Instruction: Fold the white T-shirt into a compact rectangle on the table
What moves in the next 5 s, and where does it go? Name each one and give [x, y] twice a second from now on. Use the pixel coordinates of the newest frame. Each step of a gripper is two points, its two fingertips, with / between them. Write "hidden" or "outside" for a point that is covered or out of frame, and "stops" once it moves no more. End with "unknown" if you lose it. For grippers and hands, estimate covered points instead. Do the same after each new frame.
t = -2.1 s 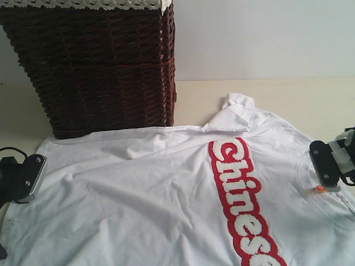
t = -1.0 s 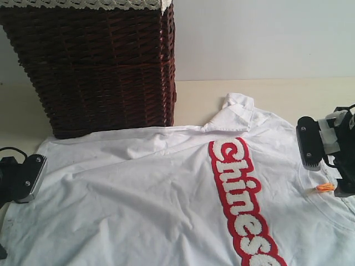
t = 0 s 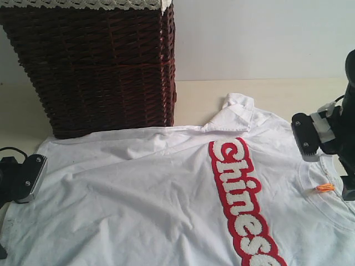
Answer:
right gripper: [344, 199]/[344, 177] [338, 204]/[336, 186] [342, 209]/[343, 190] [344, 209]/[344, 190] [345, 210]/[345, 190] [346, 210]/[345, 190] [346, 210]/[345, 189] [345, 209]/[344, 189] [342, 203]/[341, 185] [331, 182]/[329, 173] [331, 182]/[329, 173]

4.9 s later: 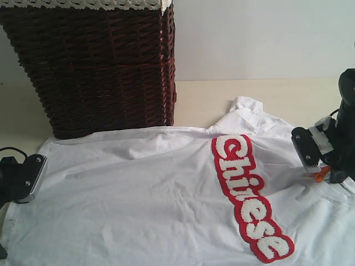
white T-shirt with red lettering: [189, 197] [189, 197] [188, 196] [188, 196] [188, 196] [189, 195] [190, 193] [189, 154] [197, 155] [193, 157] [186, 151]
left gripper: [6, 256]/[8, 205] [6, 256]/[8, 205] [6, 256]/[8, 205] [6, 256]/[8, 205] [6, 256]/[8, 205] [23, 224]/[22, 218] [22, 167]/[20, 161] outside outside outside outside
right gripper: [331, 182]/[329, 173] [330, 181]/[329, 172] [329, 179]/[328, 170] [328, 177]/[327, 169] [328, 177]/[327, 169] [328, 177]/[327, 169] [319, 167]/[321, 161] outside outside outside outside

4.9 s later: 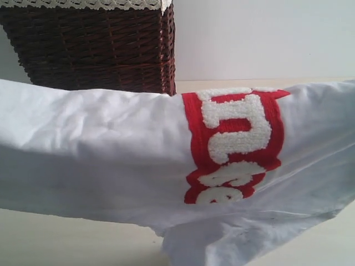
white T-shirt with red lettering: [186, 161] [186, 111] [191, 139] [189, 169] [174, 163] [166, 170] [165, 173] [165, 174] [165, 174] [167, 180] [161, 195]
left gripper: outside outside outside outside outside outside [18, 157]/[6, 132] [26, 163]/[10, 152] [36, 170]/[15, 178] [38, 178]/[16, 198] [27, 188]/[6, 208]
right gripper: outside outside outside outside [314, 136]/[318, 99] [282, 100]/[284, 74] [273, 103]/[289, 100] [257, 133]/[276, 136] [237, 167]/[256, 172] [234, 194]/[253, 200] [248, 209]/[265, 216]

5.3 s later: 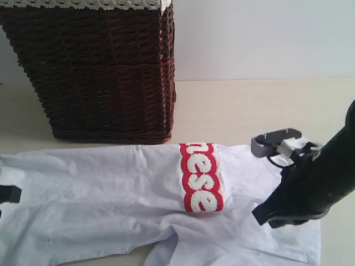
white T-shirt with red lettering: [158, 204] [158, 204] [157, 203] [154, 203] [162, 211] [165, 214] stops
left gripper: [21, 194]/[1, 214] [31, 160]/[11, 176] [57, 154]/[35, 168] [45, 155]/[23, 171] [34, 155]/[13, 174] [20, 119]/[5, 131] [11, 94]/[1, 102] outside outside outside outside
right gripper: [256, 217]/[272, 226] [246, 160]/[281, 167] [231, 151]/[253, 158] [248, 148]/[269, 157] [264, 156]/[287, 166] [286, 125]/[314, 137] [306, 81]/[341, 95] outside outside outside outside

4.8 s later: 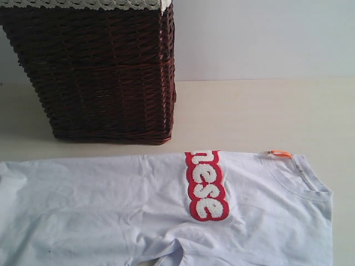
right gripper: outside outside outside outside outside outside outside outside outside [191, 265]/[214, 265] [187, 265]/[204, 265]

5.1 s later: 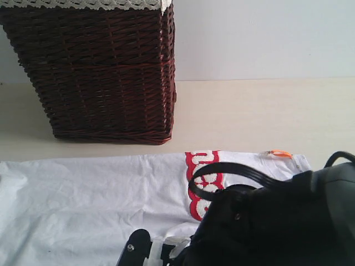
right gripper: [186, 265]/[202, 265] [188, 265]/[200, 265] [189, 265]/[199, 265] [205, 225]/[231, 207] [255, 252]/[275, 245] [267, 265]/[282, 265] [260, 265]/[274, 265] [254, 265]/[269, 265] [251, 257]/[268, 249] [249, 239]/[272, 215] [239, 240]/[264, 213]

